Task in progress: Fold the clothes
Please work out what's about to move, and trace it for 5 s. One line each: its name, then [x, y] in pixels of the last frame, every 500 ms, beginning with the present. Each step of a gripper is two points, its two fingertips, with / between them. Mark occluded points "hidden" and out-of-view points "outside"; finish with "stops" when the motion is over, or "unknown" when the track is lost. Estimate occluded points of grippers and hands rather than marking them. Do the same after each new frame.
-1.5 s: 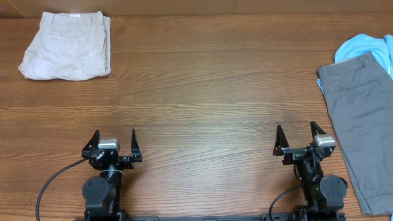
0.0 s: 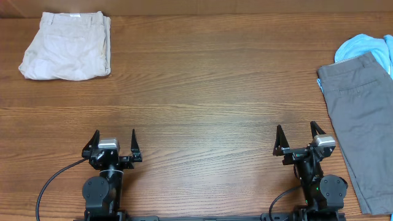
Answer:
robot's right gripper: [280, 126]/[312, 123] [280, 126]/[312, 123] [278, 127]/[309, 123] [271, 131]/[292, 121] [302, 97]/[334, 96] [315, 51]/[351, 59] [310, 70]/[338, 66] [311, 78]/[337, 73] [314, 76]/[338, 72] [323, 77]/[345, 77] [323, 76]/[341, 77]

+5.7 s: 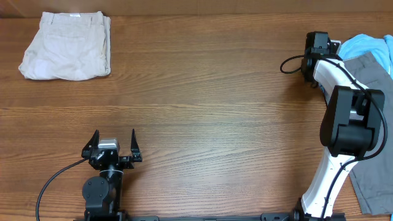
grey shorts: [369, 129] [369, 129] [369, 129] [369, 129] [369, 129] [369, 129] [370, 129] [362, 118] [324, 107] [271, 100] [218, 115]
robot's right gripper: [321, 73]/[339, 75] [314, 69]/[332, 73] [321, 69]/[339, 73] [323, 71]/[339, 73] [329, 73]/[335, 74] [338, 69]/[342, 69] [349, 64]/[351, 65] [349, 55]/[350, 56] [269, 36]/[270, 37] [187, 73]/[188, 74] [138, 109]/[144, 108]

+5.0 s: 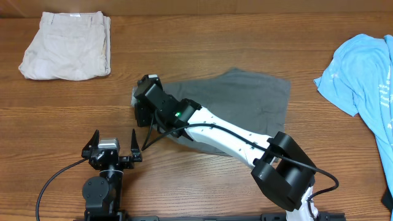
grey shorts: [218, 115] [215, 117] [215, 117] [215, 117] [215, 117] [215, 117] [215, 117] [215, 117] [204, 117] [184, 118] [176, 118]
robot's left gripper: [100, 131]/[133, 131] [100, 131]/[133, 131] [100, 131]/[133, 131] [100, 131]/[133, 131] [100, 131]/[134, 130] [122, 120]/[153, 131] [136, 103]/[162, 105] [159, 116]/[159, 116] [154, 118]/[155, 118] [125, 119]/[126, 119] [115, 122]/[115, 122]
robot's right gripper: [138, 109]/[144, 108] [172, 72]/[194, 72] [230, 84]/[253, 89] [238, 98]/[252, 107] [241, 92]/[265, 109] [245, 91]/[269, 109] [244, 91]/[268, 109] [244, 91]/[268, 109] [244, 91]/[267, 109] [243, 95]/[266, 113] [232, 111]/[234, 112]

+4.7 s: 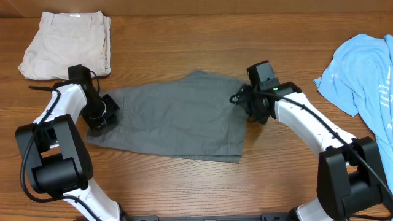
grey shorts: [176, 118] [175, 118] [175, 116] [178, 114] [182, 113] [182, 114] [183, 114] [187, 110] [191, 108] stops
robot's left gripper: [116, 121]/[116, 121] [115, 122]/[115, 122] [116, 123]/[116, 123] [118, 124]/[119, 124] [124, 123]/[125, 123] [126, 122]/[126, 122] [126, 123]/[126, 123] [127, 124]/[128, 123] [134, 125]/[134, 125] [127, 119]/[128, 117] [125, 117]/[126, 116]
robot's right gripper: [237, 101]/[254, 113] [228, 120]/[230, 121] [229, 117]/[231, 119] [227, 100]/[229, 102] [239, 97]/[240, 97] [251, 103]/[251, 103] [234, 130]/[234, 130] [238, 122]/[239, 123] [245, 111]/[246, 112] stops

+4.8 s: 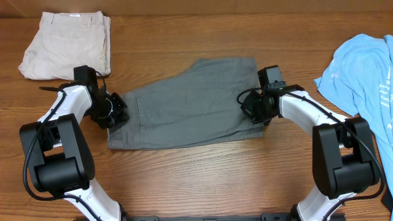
grey shorts: [192, 107] [190, 105] [190, 104] [191, 104] [192, 104] [192, 104] [192, 104] [190, 106] [187, 107] [158, 107] [151, 108]
robot's left gripper: [126, 119]/[127, 117] [121, 109]/[123, 108] [115, 109]/[115, 109] [96, 110]/[111, 97] [80, 125]/[99, 105] [97, 116]/[114, 102] [102, 119]/[118, 107] [121, 110]/[134, 102] [124, 113]/[124, 113] [74, 101]/[74, 101] [97, 84]/[97, 84]
robot's right gripper: [246, 113]/[247, 113] [246, 113]/[246, 113] [248, 112]/[248, 112] [254, 93]/[277, 111] [256, 99]/[280, 117] [255, 98]/[279, 116] [254, 98]/[278, 116] [254, 97]/[278, 116] [254, 97]/[278, 115] [257, 97]/[280, 116] [253, 95]/[276, 113]

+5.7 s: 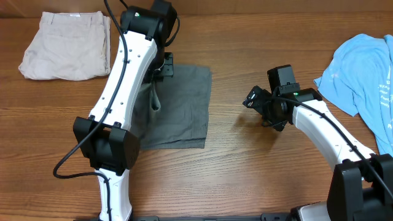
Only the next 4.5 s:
robot's left gripper: [153, 82]/[153, 82] [159, 93]/[160, 93] [167, 96]/[183, 96] [166, 80]/[196, 77] [150, 94]/[159, 93] [153, 99]/[153, 98] [156, 95]/[156, 95] [151, 99]/[151, 99] [140, 94]/[140, 94] [141, 122]/[142, 122]
robot's right gripper: [246, 102]/[269, 119] [246, 102]/[269, 119] [246, 102]/[269, 118] [246, 101]/[268, 118] [226, 94]/[231, 97] [193, 91]/[195, 91] [190, 99]/[191, 99] [199, 97]/[199, 97] [206, 89]/[207, 89] [183, 123]/[184, 124]

